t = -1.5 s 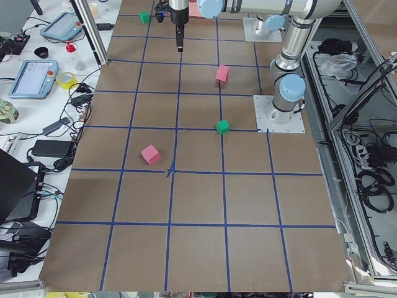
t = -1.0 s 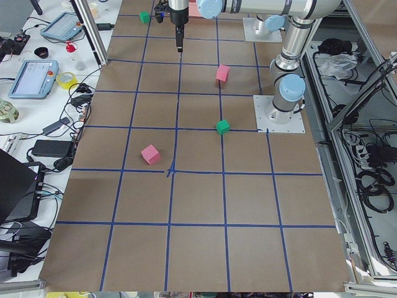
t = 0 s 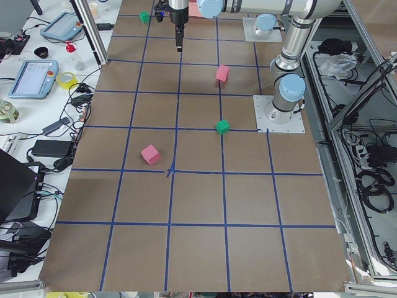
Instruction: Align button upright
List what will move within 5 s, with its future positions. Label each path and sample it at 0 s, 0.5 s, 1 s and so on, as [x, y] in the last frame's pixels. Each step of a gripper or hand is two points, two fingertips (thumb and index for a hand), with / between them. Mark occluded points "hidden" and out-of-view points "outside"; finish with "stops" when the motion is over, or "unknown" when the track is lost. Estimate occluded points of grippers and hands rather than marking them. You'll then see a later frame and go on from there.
robot's right gripper: outside outside outside outside outside outside [190, 1]/outside [190, 3]/outside [190, 5]/outside [191, 7]/[192, 2] [192, 7]/[192, 4]

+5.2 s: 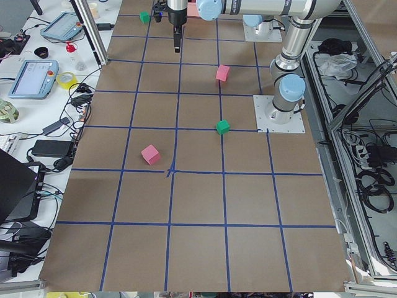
yellow-capped push button: hidden hidden hidden hidden hidden [170, 45] [174, 60] [176, 63] stops
robot's right gripper: [192, 6]/[192, 4] outside outside outside [171, 23]/[172, 21] [172, 47]/[172, 45] [176, 63]/[176, 60] [178, 66]/[178, 63] [179, 67]/[179, 62] [178, 64]/[178, 56] [177, 49]/[176, 40]

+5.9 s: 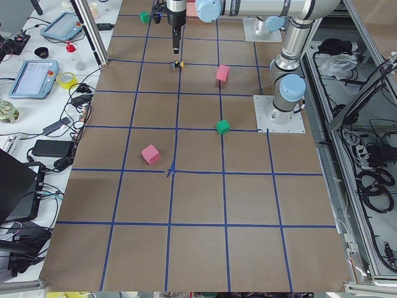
hand on the right: outside outside outside outside [373, 186]/[371, 190] [373, 104]/[371, 108] outside outside outside outside outside
robot's left gripper: [176, 55]/[177, 42] [171, 54]/[173, 41] [180, 57]/[181, 45] [185, 57]/[185, 45] [187, 58]/[187, 46] [190, 61]/[191, 50] [192, 67]/[193, 57] [189, 69]/[190, 60] [184, 68]/[186, 60] [184, 68]/[185, 63] [182, 65]/[182, 61]

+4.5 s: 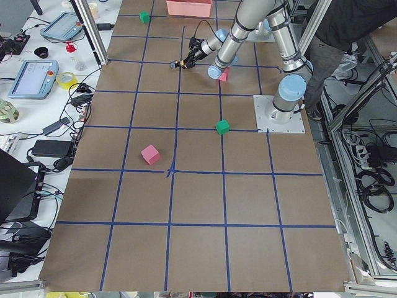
yellow-capped push button: [177, 65] [175, 62] [173, 60] [171, 58] hidden hidden hidden hidden [179, 58] stops
robot's left gripper: [184, 68]/[185, 63] [182, 65]/[183, 61] [177, 61]/[177, 57] [180, 54]/[180, 49] [184, 51]/[181, 46] [184, 52]/[180, 48] [184, 52]/[180, 48] [182, 52]/[176, 44] [173, 45]/[163, 32] [169, 29]/[162, 13] [173, 37]/[173, 23]

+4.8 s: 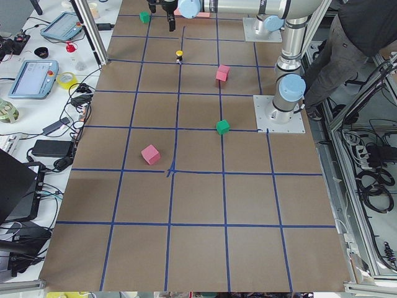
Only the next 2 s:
robot's left gripper: [172, 30]/[168, 14] [178, 45]/[180, 33] [180, 48]/[183, 37] [174, 48]/[177, 36] [170, 47]/[174, 35]

